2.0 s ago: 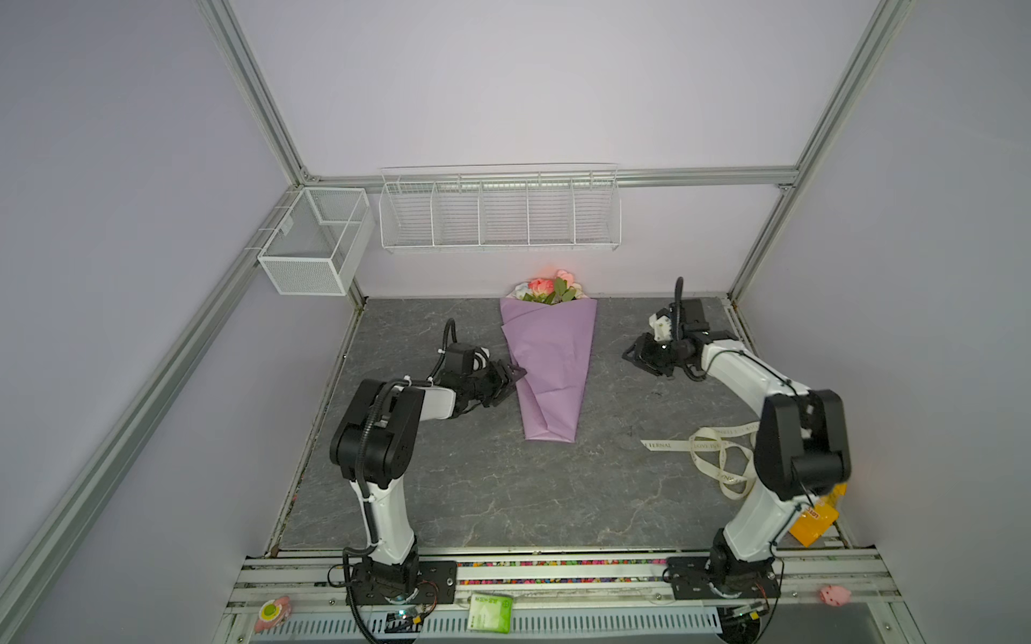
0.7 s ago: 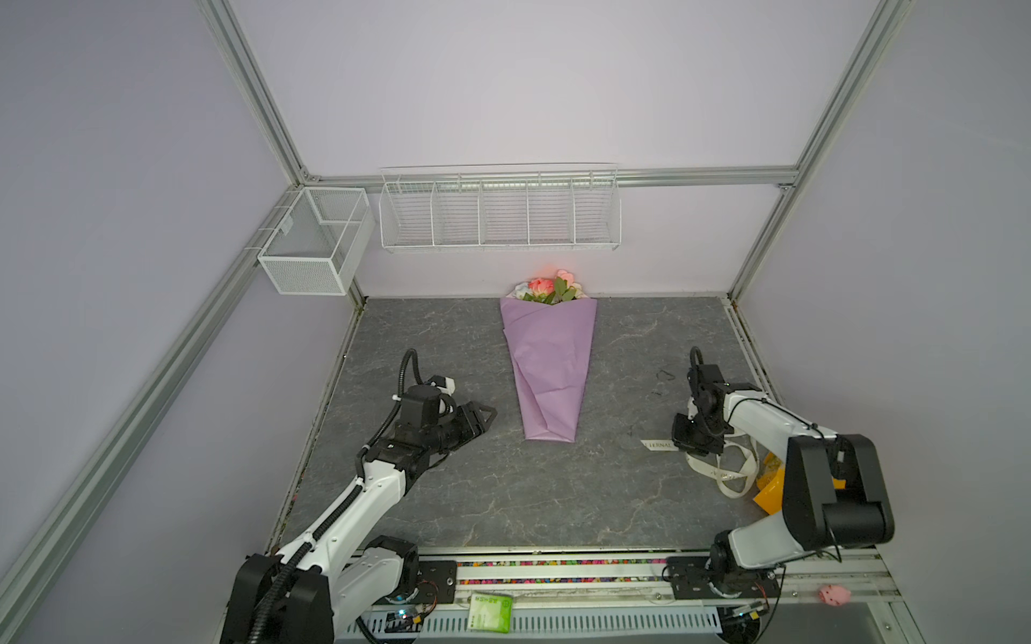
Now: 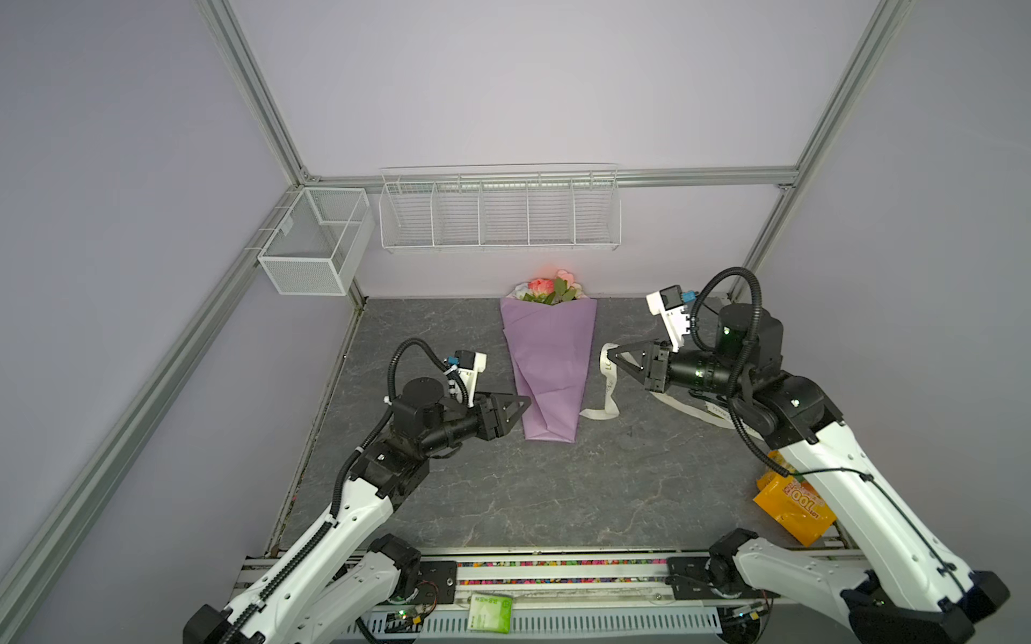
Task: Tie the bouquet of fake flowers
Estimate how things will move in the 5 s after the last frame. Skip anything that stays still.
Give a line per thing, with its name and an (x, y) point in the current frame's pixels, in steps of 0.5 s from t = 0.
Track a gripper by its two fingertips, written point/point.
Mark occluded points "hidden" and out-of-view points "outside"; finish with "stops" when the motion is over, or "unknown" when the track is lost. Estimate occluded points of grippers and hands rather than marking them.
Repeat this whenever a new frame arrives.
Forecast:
cream ribbon: (657, 399) (647, 417) (641, 428) (641, 428) (641, 428) (614, 435) (580, 443) (559, 448) (556, 450) (532, 444) (516, 449)
left gripper: (530, 404)/(530, 398) (574, 416)/(575, 409) (600, 423)/(602, 415) (598, 421)/(599, 415) (596, 419)/(597, 414) (544, 416)/(542, 412) (479, 414)/(475, 409) (437, 413)/(433, 409) (430, 414)/(425, 409) (410, 412)/(406, 408) (393, 410)/(388, 405)
right gripper: (607, 351)/(609, 356) (602, 358)/(604, 363) (599, 362)/(600, 367) (598, 361)/(599, 366) (596, 359)/(598, 366) (619, 382)/(624, 389) (648, 410)/(657, 417) (663, 428)/(674, 435) (656, 428)/(664, 432) (664, 386)/(668, 391) (640, 403)/(643, 408)

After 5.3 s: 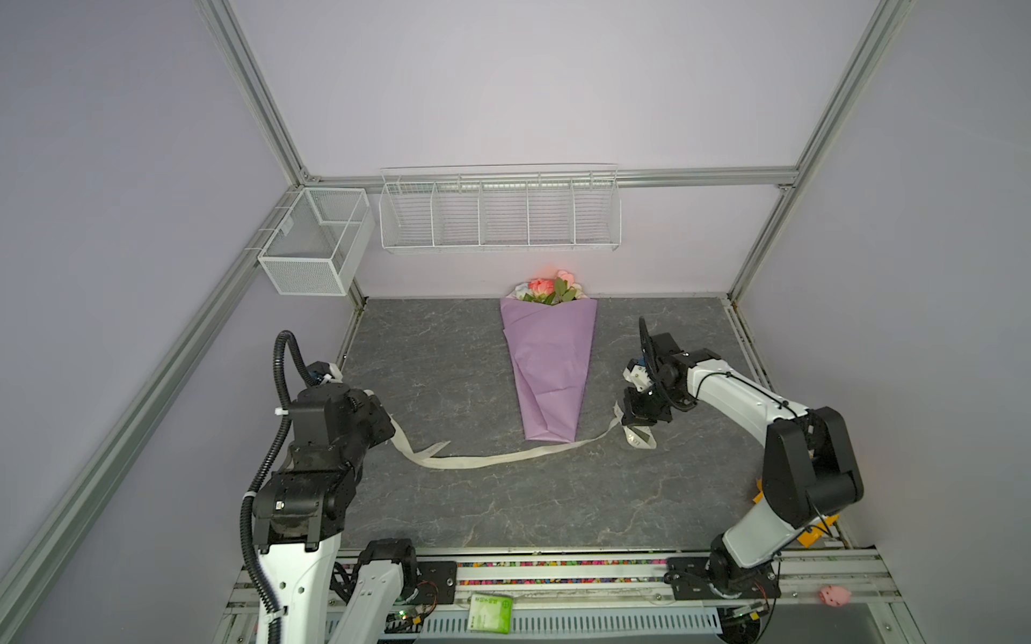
cream ribbon: (507, 454) (544, 441) (553, 442) (546, 443) (544, 443) (544, 443) (547, 443) stops
left gripper: (383, 409)/(379, 404) (395, 409)/(390, 404) (416, 429)/(412, 423) (462, 431)/(460, 422) (492, 427)/(488, 419) (498, 429)/(491, 425) (491, 424)/(483, 423) (416, 396)/(411, 396) (331, 386)/(326, 385) (322, 383)/(317, 382) (363, 381)/(357, 379)
right gripper: (622, 419)/(625, 423) (747, 369)/(751, 374) (757, 373)/(760, 377) (742, 374)/(745, 379) (737, 374)/(740, 379) (735, 375)/(738, 379) (736, 375)/(739, 380) (756, 377)/(759, 382) (790, 380)/(793, 384) (797, 375)/(800, 380) (756, 369)/(762, 376)

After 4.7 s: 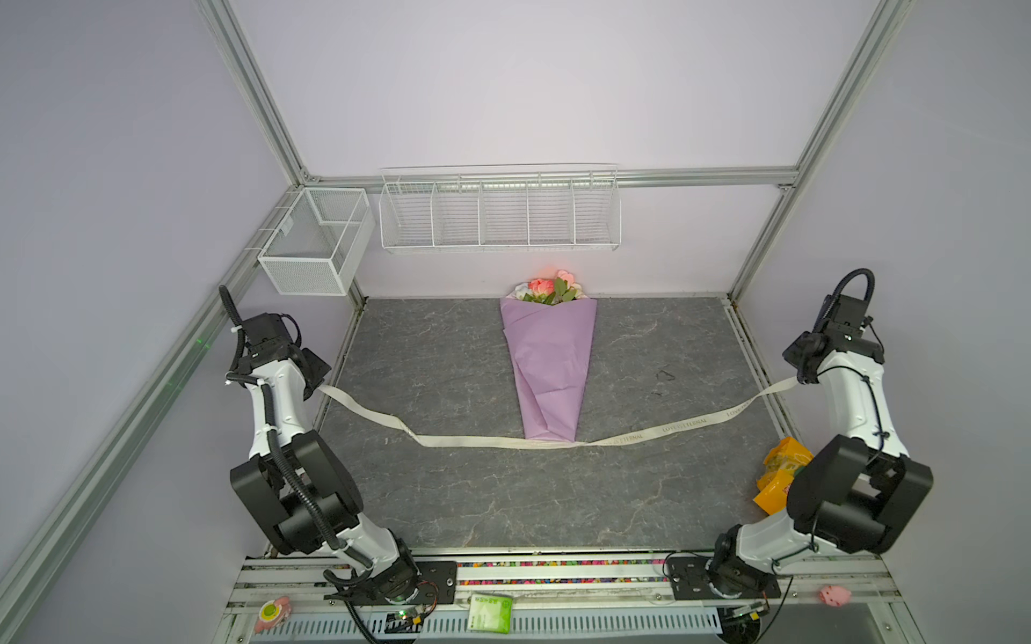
bouquet in purple paper: (549, 348) (549, 348) (549, 348) (549, 348) (549, 348) (549, 348) (550, 348) (552, 353) (553, 366) (555, 380) (555, 403)
left gripper: (325, 385)/(321, 385) (388, 379)/(382, 375) (451, 373)/(444, 365) (504, 367)/(495, 356) (518, 360)/(508, 352) (525, 350)/(515, 342) (530, 340)/(522, 334) (532, 341)/(527, 338) (534, 352)/(529, 349) (536, 363)/(531, 359) (536, 385)/(531, 382)
right gripper: (794, 374)/(797, 378) (730, 367)/(739, 374) (666, 360)/(680, 370) (614, 356)/(632, 369) (606, 364)/(623, 378) (588, 347)/(604, 362) (571, 329)/(583, 340) (566, 326)/(571, 331) (569, 337)/(573, 341) (571, 348)/(576, 352) (572, 370)/(577, 374)

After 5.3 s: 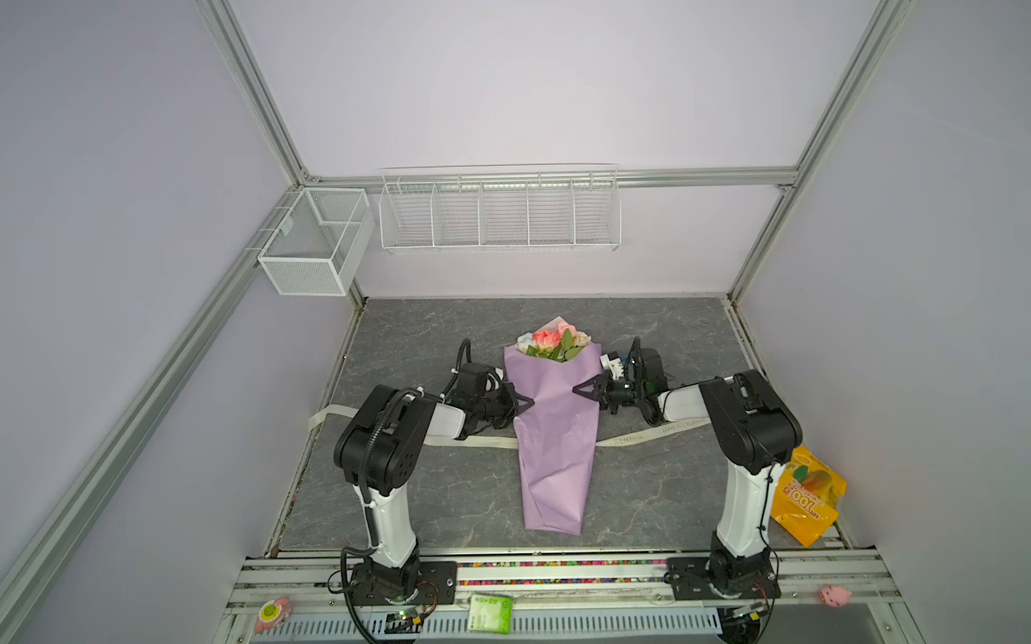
cream ribbon: (554, 443) (554, 443) (554, 443) (554, 443) (554, 443) (554, 443) (554, 443) (556, 442) (564, 439) (572, 434) (577, 431)
left gripper: (535, 402)/(530, 399) (533, 406)/(528, 402) (531, 400)/(524, 393) (498, 397)/(490, 387) (440, 397)/(430, 393) (391, 404)/(377, 419) (392, 409)/(381, 420) (394, 412)/(387, 417) (406, 401)/(402, 402) (424, 383)/(420, 380) (432, 376)/(429, 372)
right gripper: (572, 388)/(577, 393) (574, 388)/(577, 393) (584, 385)/(595, 395) (619, 380)/(632, 393) (654, 379)/(660, 391) (673, 383)/(678, 398) (675, 384)/(679, 400) (680, 390)/(686, 403) (697, 400)/(709, 412) (720, 401)/(735, 416) (737, 399)/(748, 409)

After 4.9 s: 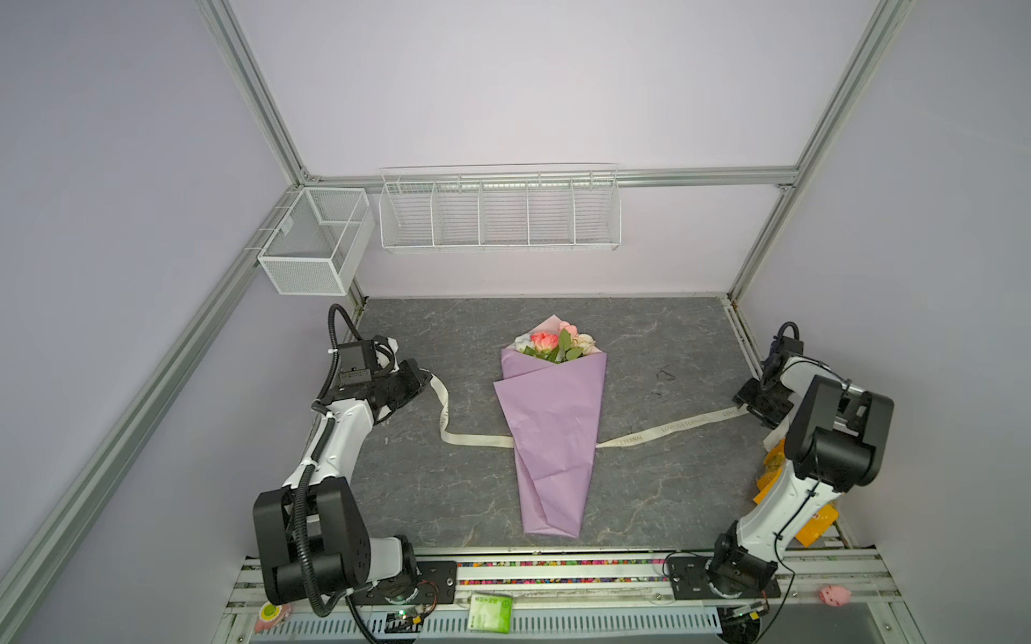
cream ribbon: (577, 431) (577, 428) (574, 428) (571, 428) (569, 427) (546, 421) (524, 416) (506, 415) (506, 427) (507, 431) (496, 437)
left gripper: (433, 377)/(430, 374) (427, 372)/(424, 367) (415, 371)/(412, 366) (405, 370)/(402, 365) (396, 370)/(393, 365) (407, 370)/(403, 365) (417, 370)/(414, 365) (426, 372)/(422, 367) (430, 377)/(426, 372) (436, 385)/(433, 381) (420, 415)/(417, 410)
right gripper: (735, 399)/(747, 411) (744, 396)/(752, 402) (748, 396)/(755, 402) (748, 397)/(755, 403) (747, 398)/(754, 404) (655, 389)/(661, 395) (562, 380)/(567, 387) (483, 384)/(488, 391) (473, 419)/(482, 427) (515, 399)/(526, 411) (475, 445)/(486, 453)

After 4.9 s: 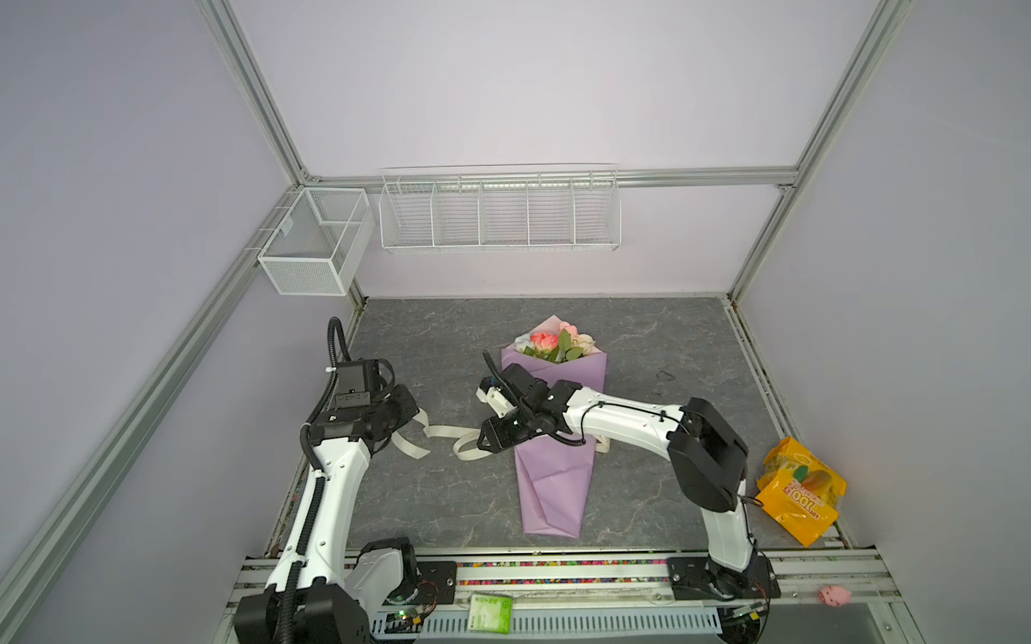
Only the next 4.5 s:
cream ribbon: (496, 436) (495, 438) (495, 438) (495, 437) (492, 429) (496, 431) (506, 420) (511, 419) (512, 420) (532, 415)
left gripper: (420, 414)/(417, 409) (420, 420)/(417, 416) (421, 424)/(417, 419) (422, 425)/(419, 420) (422, 428)/(419, 421) (430, 399)/(427, 393) (501, 359)/(499, 354) (530, 364)/(528, 359) (532, 374)/(530, 369) (538, 394)/(535, 386)
right gripper: (478, 444)/(490, 452) (461, 448)/(471, 455) (454, 445)/(461, 450) (458, 440)/(463, 444) (436, 401)/(442, 408) (461, 404)/(471, 413) (524, 388)/(538, 405) (535, 388)/(549, 407) (528, 374)/(538, 386) (586, 345)/(590, 351)

